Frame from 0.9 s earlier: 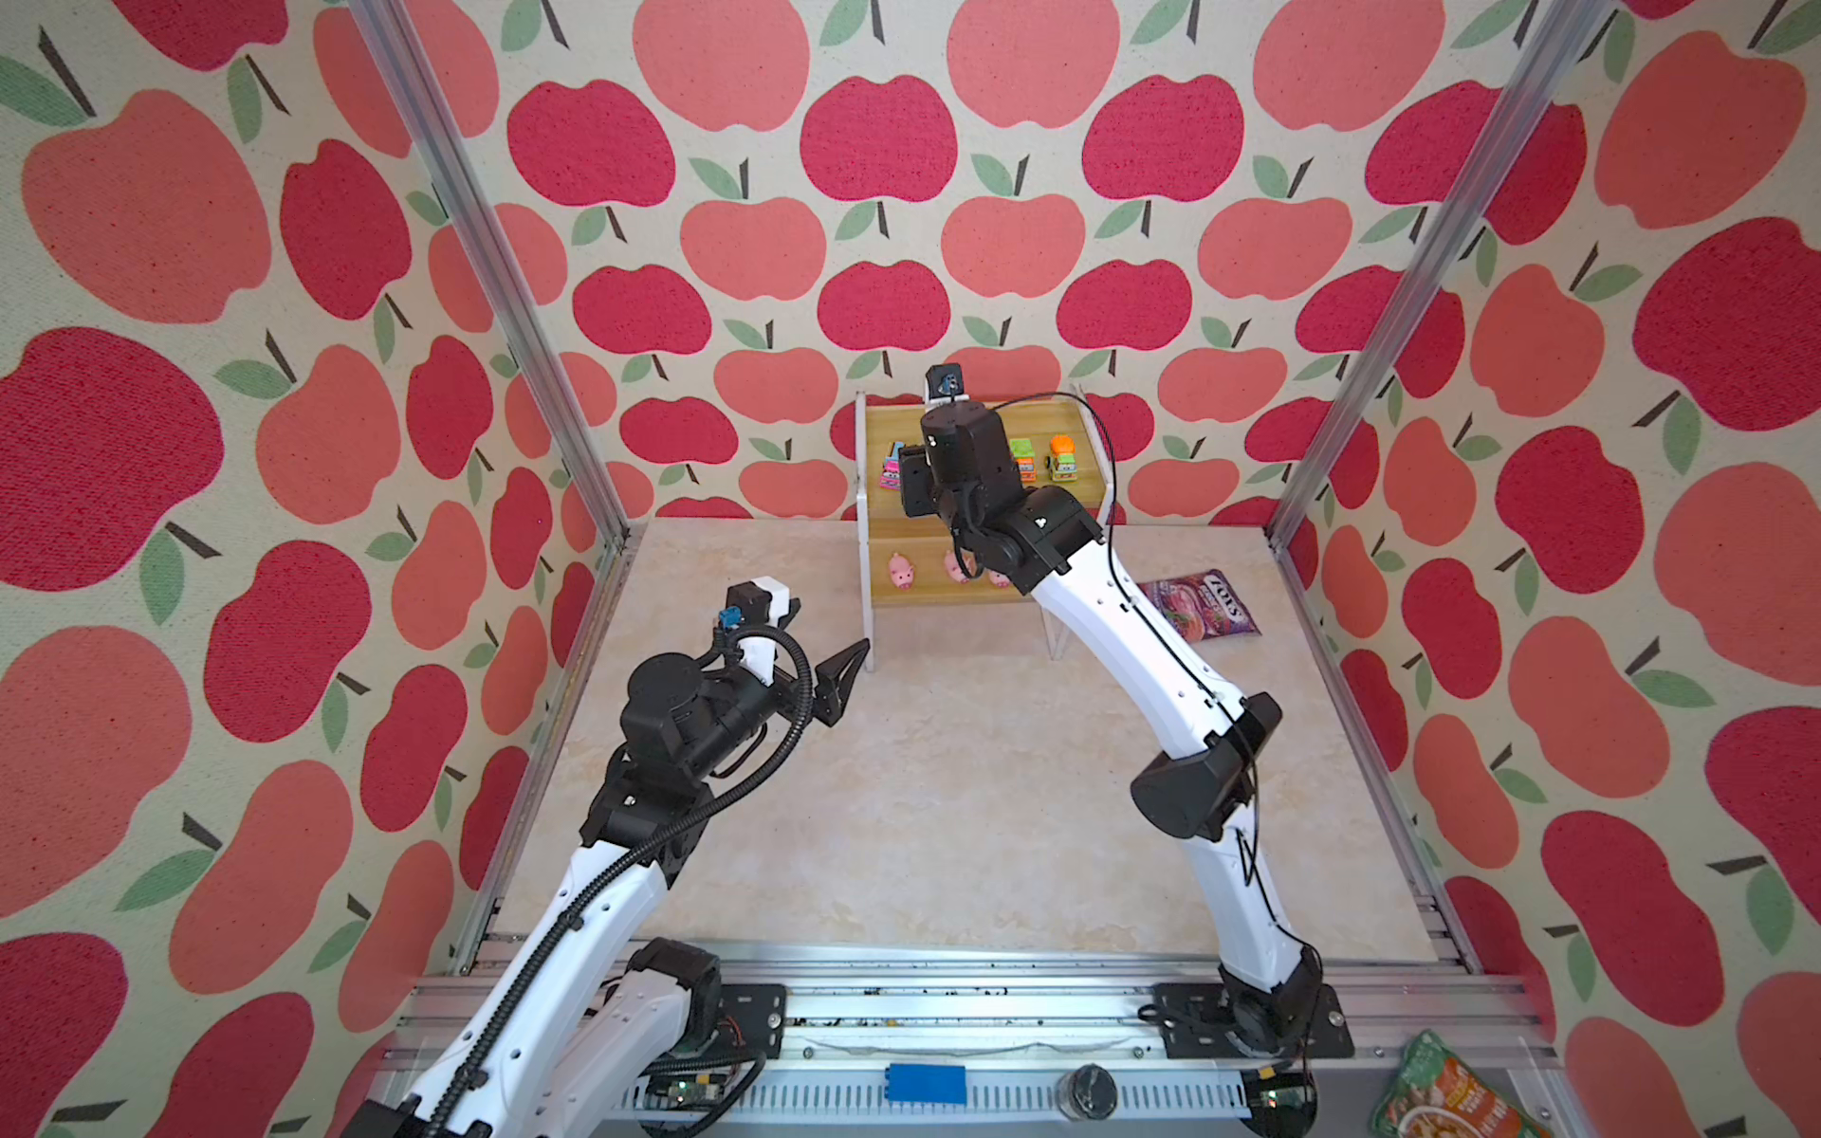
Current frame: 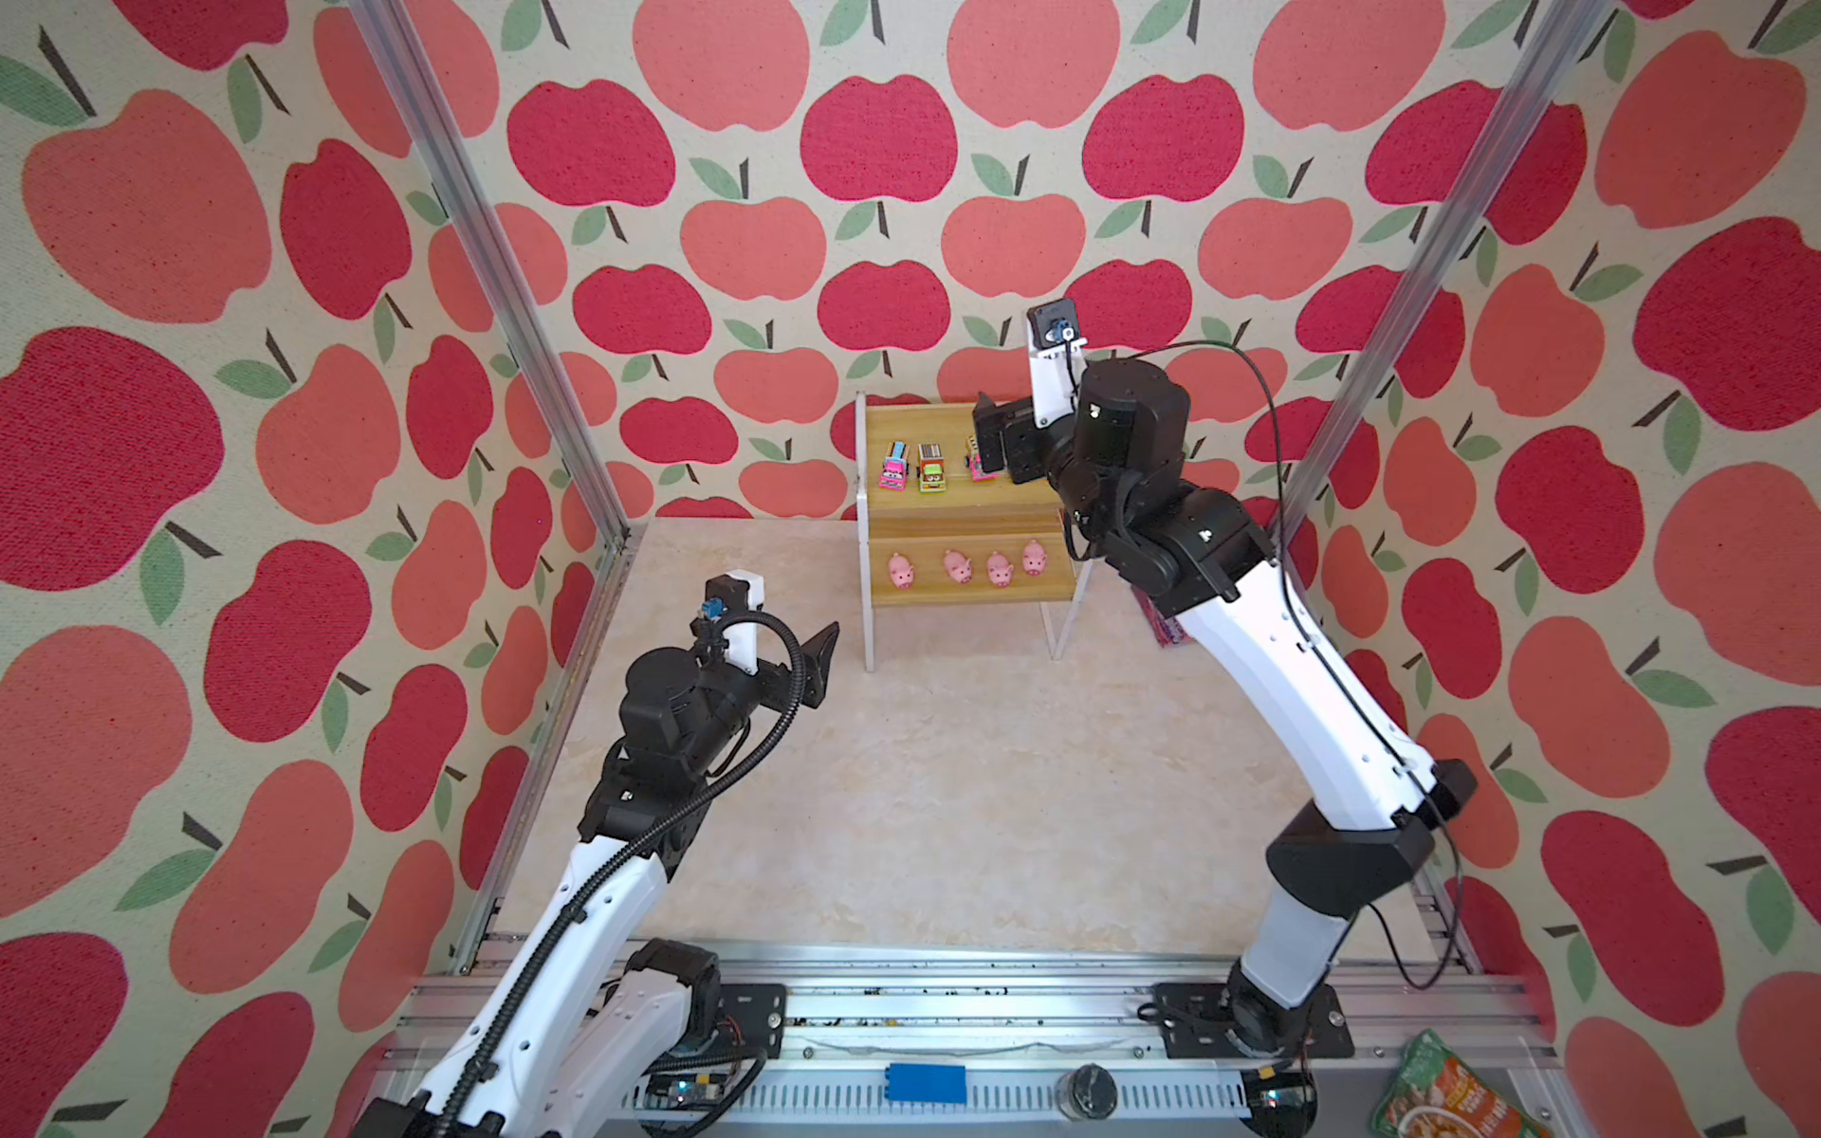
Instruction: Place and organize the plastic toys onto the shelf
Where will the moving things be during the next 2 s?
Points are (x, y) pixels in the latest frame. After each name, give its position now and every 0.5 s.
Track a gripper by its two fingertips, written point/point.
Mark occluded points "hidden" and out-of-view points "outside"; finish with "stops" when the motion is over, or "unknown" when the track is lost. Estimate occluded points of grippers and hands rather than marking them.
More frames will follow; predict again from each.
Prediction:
left gripper: (837, 623)/(837, 623) (757, 611)/(757, 611) (755, 649)/(755, 649) (757, 680)/(757, 680) (740, 680)/(740, 680)
right gripper: (982, 395)/(1013, 401) (1193, 508)/(1209, 516) (1183, 615)/(1195, 620) (1172, 694)/(1181, 697) (1158, 680)/(1169, 685)

